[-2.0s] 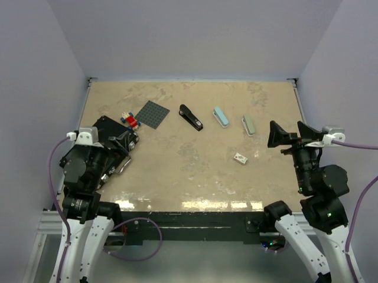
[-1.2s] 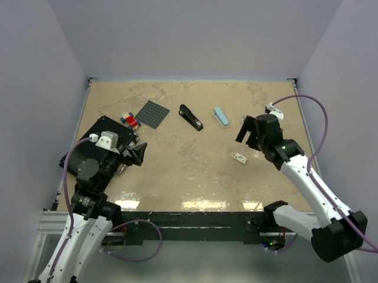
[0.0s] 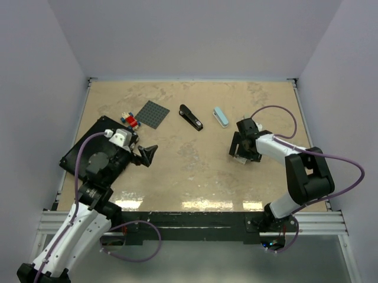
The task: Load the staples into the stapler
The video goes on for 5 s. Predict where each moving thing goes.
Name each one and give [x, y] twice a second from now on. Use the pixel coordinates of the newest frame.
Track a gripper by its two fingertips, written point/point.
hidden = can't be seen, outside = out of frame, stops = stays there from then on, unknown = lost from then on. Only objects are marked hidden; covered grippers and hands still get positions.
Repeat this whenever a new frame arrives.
white staple box sleeve: [240, 158] [238, 160] [227, 161] [199, 168] hidden [175, 176] stops
robot's left gripper: [138, 136]/[157, 145] [140, 135]/[159, 144] [142, 135]/[160, 145] [142, 135]/[160, 146] [141, 134]/[159, 145] [138, 135]/[157, 145] [144, 147]/[160, 149] [156, 172]/[170, 169] [166, 177]/[175, 175] [169, 179]/[174, 177] [170, 179]/[172, 178]
robot's right gripper: [234, 155]/[251, 159] [232, 157]/[247, 160] [222, 161]/[235, 161] [195, 168]/[207, 164] [169, 181]/[181, 172] [167, 178]/[182, 167] [184, 162]/[198, 158] [187, 167]/[197, 166] [184, 170]/[193, 170] [184, 172]/[192, 172] [183, 173]/[190, 173]

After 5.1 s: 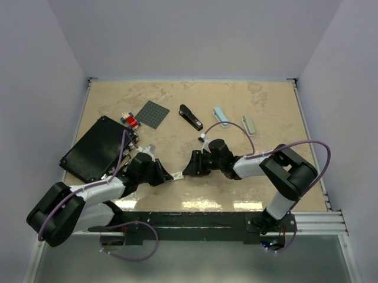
white staple box sleeve: [177, 176] [177, 176] [177, 176] [178, 176] [178, 176] [178, 176] [178, 174] [178, 174] [175, 176] [168, 175] [162, 172]
tray of staples: hidden hidden hidden hidden hidden hidden [180, 174] [182, 174] [186, 175] stops
robot's left gripper: [171, 179]/[172, 178] [172, 178]/[172, 178] [172, 178]/[172, 178] [172, 178]/[172, 178] [172, 177]/[172, 177] [172, 177]/[172, 177] [172, 176]/[172, 176] [172, 177]/[172, 177] [169, 179]/[169, 179] [164, 179]/[164, 179] [157, 175]/[157, 175]
robot's right gripper: [183, 173]/[189, 173] [184, 174]/[187, 174] [184, 174]/[188, 174] [184, 173]/[187, 173] [185, 173]/[187, 173] [185, 174]/[186, 174] [186, 171]/[187, 171] [191, 171]/[191, 171] [193, 172]/[193, 172] stops

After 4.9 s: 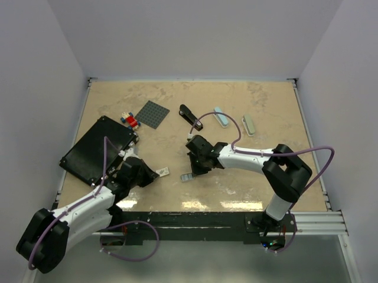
black stapler: [191, 117] [191, 117] [191, 117] [191, 117] [192, 123] [196, 154] [196, 156] [196, 156] [196, 156] [194, 150] [192, 144]
robot's left gripper: [157, 175]/[157, 175] [154, 175]/[159, 173] [146, 165]/[161, 159] [133, 145]/[152, 145] [134, 144]/[154, 147] [145, 136]/[163, 145] [137, 132]/[157, 143] [136, 132]/[156, 142] [137, 133]/[157, 143] [143, 135]/[161, 143] [161, 139]/[176, 144]
robot's right gripper: [194, 174]/[194, 174] [191, 174]/[194, 173] [187, 146]/[202, 141] [184, 117]/[196, 111] [190, 121]/[193, 118] [195, 153]/[199, 149] [186, 145]/[198, 132] [182, 154]/[191, 143] [185, 150]/[189, 145] [187, 147]/[190, 142] [186, 138]/[189, 133]

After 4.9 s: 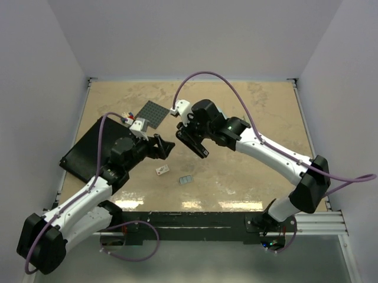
black stapler: [192, 144] [192, 146] [191, 148] [191, 149] [191, 149] [184, 144] [188, 137] [202, 123] [225, 111] [217, 117] [212, 120]
robot's left gripper: [159, 139]/[174, 143] [172, 134]/[180, 153] [183, 135]/[184, 155] [185, 140]/[185, 154] [184, 141]/[185, 151] [168, 136]/[171, 143] [161, 136]/[165, 141] [162, 140]/[165, 143] [163, 133]/[171, 142] [195, 110]/[199, 129] [219, 120]/[217, 136]
robot's right gripper: [186, 136]/[189, 132] [190, 144]/[192, 138] [190, 146]/[191, 139] [189, 147]/[190, 140] [189, 148]/[190, 141] [201, 140]/[203, 133] [216, 127]/[219, 121] [214, 112]/[216, 106] [219, 91]/[223, 84] [213, 101]/[215, 94] [207, 107]/[209, 100]

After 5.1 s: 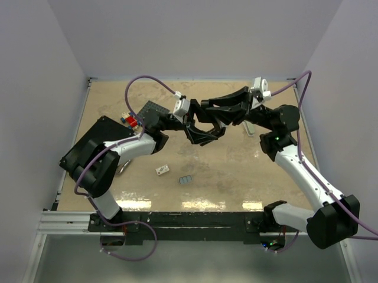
black stapler: [211, 120] [211, 122] [205, 135] [193, 127] [188, 124] [178, 134] [177, 136] stops
robot's left gripper: [220, 122]/[218, 137] [220, 127]/[219, 135] [210, 136]/[210, 139] [193, 128]/[195, 130] [188, 124]/[191, 125] [176, 135]/[180, 135] [175, 138]/[178, 138] [166, 133]/[183, 131] [150, 133]/[171, 135] [151, 138]/[171, 143] [158, 141]/[176, 148]
robot's right gripper: [206, 108]/[208, 101] [205, 109]/[207, 102] [208, 116]/[210, 110] [212, 126]/[213, 126] [215, 127]/[224, 121] [224, 129]/[242, 126] [224, 133]/[242, 130] [219, 122]/[237, 119] [213, 115]/[228, 111] [216, 117]/[225, 114] [217, 114]/[222, 113]

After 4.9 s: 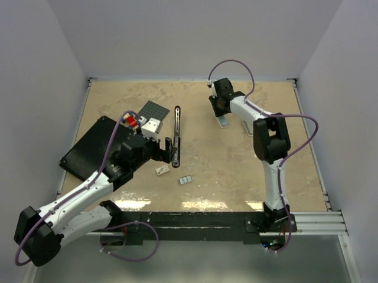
light blue stapler: [220, 117] [206, 123] [201, 132] [200, 140] [200, 141] [200, 141] [200, 142] [195, 140] [196, 134] [201, 129] [203, 131]
robot's left gripper: [158, 141]/[176, 148] [166, 139]/[180, 153] [179, 133]/[186, 153] [192, 133]/[194, 151] [196, 142]/[196, 146] [195, 141]/[196, 147] [194, 142]/[195, 148] [177, 138]/[179, 144] [172, 145]/[174, 151] [163, 125]/[175, 141] [193, 117]/[201, 141]
robot's right gripper: [218, 114]/[222, 113] [203, 119]/[207, 116] [199, 135]/[201, 130] [199, 141]/[200, 135] [199, 144]/[199, 137] [197, 148]/[197, 134] [194, 141]/[194, 138] [211, 133]/[212, 127] [210, 131]/[211, 125] [218, 116]/[220, 109] [214, 122]/[215, 116]

